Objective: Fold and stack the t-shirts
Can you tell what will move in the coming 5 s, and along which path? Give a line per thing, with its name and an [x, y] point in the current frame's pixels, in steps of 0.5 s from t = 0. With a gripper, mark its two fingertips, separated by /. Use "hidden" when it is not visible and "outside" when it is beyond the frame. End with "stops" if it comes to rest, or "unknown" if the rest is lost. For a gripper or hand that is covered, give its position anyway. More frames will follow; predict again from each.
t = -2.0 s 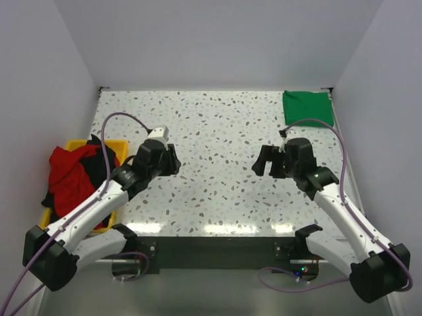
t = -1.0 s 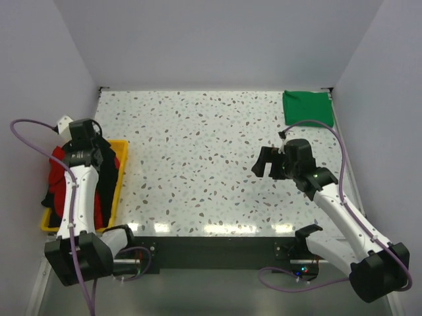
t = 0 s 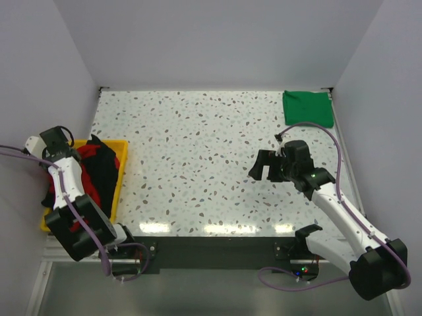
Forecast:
red t-shirt: [74, 183] [75, 176] [87, 116] [170, 121] [215, 165] [215, 165] [215, 165] [215, 165] [215, 165] [215, 164] [216, 161]
robot's left gripper: [67, 169]/[70, 163] [49, 135]/[49, 135] [65, 62]/[65, 62] [172, 84]/[172, 84] [242, 147]/[251, 148] [158, 148]/[166, 144] [152, 176]/[157, 172] [152, 176]/[157, 173] [154, 174]/[154, 174] [155, 174]/[155, 174] [152, 163]/[152, 163]
robot's right gripper: [250, 173]/[269, 174] [249, 173]/[269, 174] [249, 173]/[269, 174] [250, 172]/[270, 173] [254, 169]/[273, 171] [224, 180]/[242, 177] [191, 182]/[203, 177] [183, 181]/[193, 176] [184, 183]/[192, 179] [191, 180]/[191, 180] [227, 149]/[227, 149]

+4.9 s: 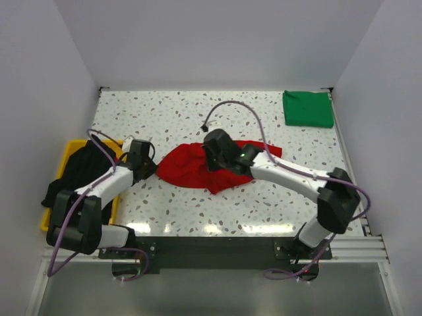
red t-shirt: [214, 164] [221, 151] [226, 136] [228, 130] [216, 89] [214, 71] [223, 116] [222, 149] stops
robot's left gripper: [154, 170]/[154, 170] [146, 131]/[146, 131] [117, 81]/[117, 81] [109, 53]/[109, 53] [141, 26]/[141, 26] [109, 26]/[109, 26] [148, 145]/[148, 145] [143, 178]/[143, 178] [145, 173]/[145, 173] [139, 170]/[139, 170] [133, 168]/[133, 168]
robot's right gripper: [207, 163]/[207, 163] [275, 130]/[275, 130] [324, 92]/[324, 92] [336, 69]/[336, 69] [275, 23]/[275, 23] [312, 22]/[312, 22] [287, 161]/[287, 161] [280, 196]/[280, 196] [270, 194]/[270, 194] [275, 189]/[275, 189] [270, 187]/[282, 193]

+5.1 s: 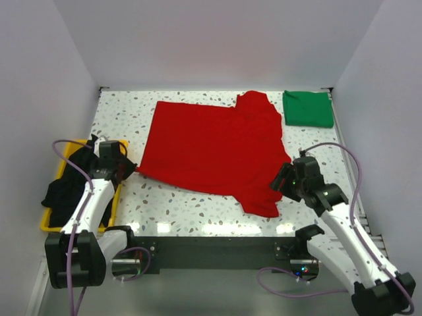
red t-shirt: [220, 149] [216, 150] [215, 150] [215, 150] [215, 150] [215, 149] [216, 145] [209, 135] [202, 139] [212, 125] [213, 137]
robot's left gripper: [133, 167]/[133, 167] [125, 167]/[125, 167] [127, 167]/[127, 167] [127, 167]/[127, 167] [127, 167]/[127, 167] [127, 167]/[127, 167] [125, 163]/[125, 163] [97, 108]/[97, 108] [87, 80]/[87, 80] [83, 73]/[83, 73] [56, 84]/[56, 84]
robot's right gripper: [270, 185]/[282, 191] [283, 166]/[294, 175] [277, 178]/[284, 184] [285, 171]/[285, 171] [280, 176]/[289, 181] [274, 180]/[281, 185] [284, 164]/[284, 164] [306, 127]/[306, 127] [323, 108]/[323, 108] [333, 101]/[333, 101] [366, 112]/[366, 112]

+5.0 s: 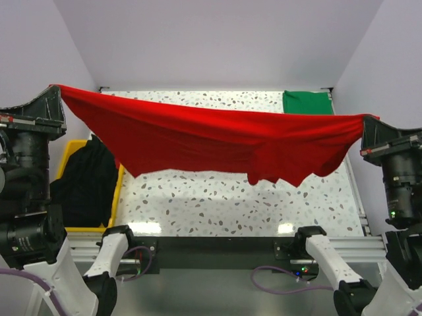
red t-shirt: [212, 139] [208, 170] [217, 165] [218, 165] [218, 165] [218, 165] [218, 165] [218, 164] [218, 161] [218, 157] [218, 156]
robot's left gripper: [54, 83]/[54, 83] [95, 90]/[95, 90] [141, 110]/[144, 107] [146, 116]/[154, 107] [159, 156]/[166, 148] [158, 165]/[166, 158] [158, 167]/[166, 160] [158, 167]/[166, 160] [158, 170]/[166, 163] stops
robot's right gripper: [368, 112]/[368, 112] [322, 113]/[322, 113] [273, 120]/[278, 124] [265, 126]/[275, 132] [262, 154]/[268, 158] [259, 156]/[263, 159] [258, 154]/[258, 154] [251, 104]/[251, 104] [252, 95]/[252, 95] [259, 81]/[259, 81] [257, 82]/[264, 89]

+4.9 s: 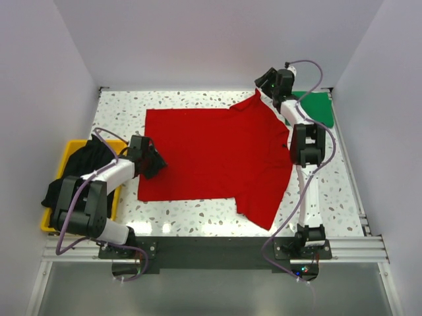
robot's left gripper: [158, 172]/[166, 166] [154, 163]/[163, 156] [142, 184]/[150, 177] [136, 199]/[143, 191] [138, 202]/[142, 197] [140, 197]/[141, 197] [141, 196]/[141, 196] [141, 196]/[141, 196] [141, 193]/[141, 193] [139, 193]/[139, 193] [136, 191]/[136, 191]
robot's right gripper: [256, 81]/[263, 87] [267, 101]/[276, 109] [269, 169]/[278, 176] [273, 185]/[281, 191] [273, 191]/[281, 196] [275, 199]/[282, 204] [275, 205]/[281, 209] [271, 215]/[276, 218] [272, 215]/[272, 215] [273, 211]/[273, 211] [276, 214]/[276, 214]

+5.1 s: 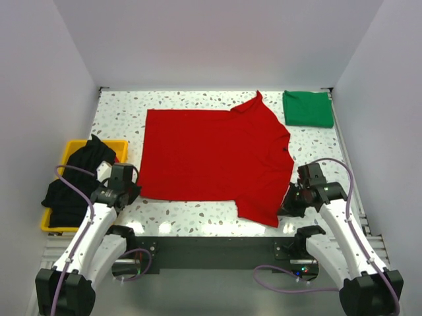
red t-shirt: [218, 157] [218, 152] [220, 144] [220, 141] stops
robot's left gripper: [136, 192]/[136, 192] [144, 170]/[144, 170] [144, 155]/[144, 155] [142, 155]/[142, 155] [141, 153]/[141, 153] [142, 150]/[142, 150] [145, 143]/[145, 143] [141, 148]/[149, 139] [154, 158]/[161, 150] [157, 157]/[163, 150] [158, 161]/[164, 155]
robot's right gripper: [277, 213]/[277, 213] [267, 178]/[267, 178] [261, 152]/[261, 152] [268, 146]/[268, 146] [271, 144]/[271, 144] [274, 140]/[274, 140] [274, 134]/[274, 134] [272, 130]/[273, 131] [272, 139]/[276, 142] [283, 158]/[287, 161] [284, 164]/[288, 167]

